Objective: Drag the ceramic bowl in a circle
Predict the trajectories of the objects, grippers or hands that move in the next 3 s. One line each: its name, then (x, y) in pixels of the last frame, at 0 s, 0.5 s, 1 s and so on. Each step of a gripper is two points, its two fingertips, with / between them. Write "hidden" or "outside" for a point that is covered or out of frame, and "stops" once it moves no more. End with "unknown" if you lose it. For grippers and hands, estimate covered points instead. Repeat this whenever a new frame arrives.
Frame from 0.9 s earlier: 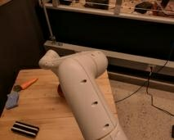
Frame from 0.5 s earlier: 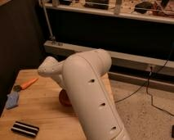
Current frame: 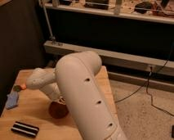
brown ceramic bowl: (59, 109) (43, 111) (29, 105) hidden hidden hidden (60, 83)
robot's right gripper: (65, 102)/(66, 101) (49, 103)/(49, 102) (35, 97)/(35, 96) (39, 86)/(40, 85) (52, 77)/(52, 76) (64, 78)/(65, 78) (69, 82)/(70, 82)

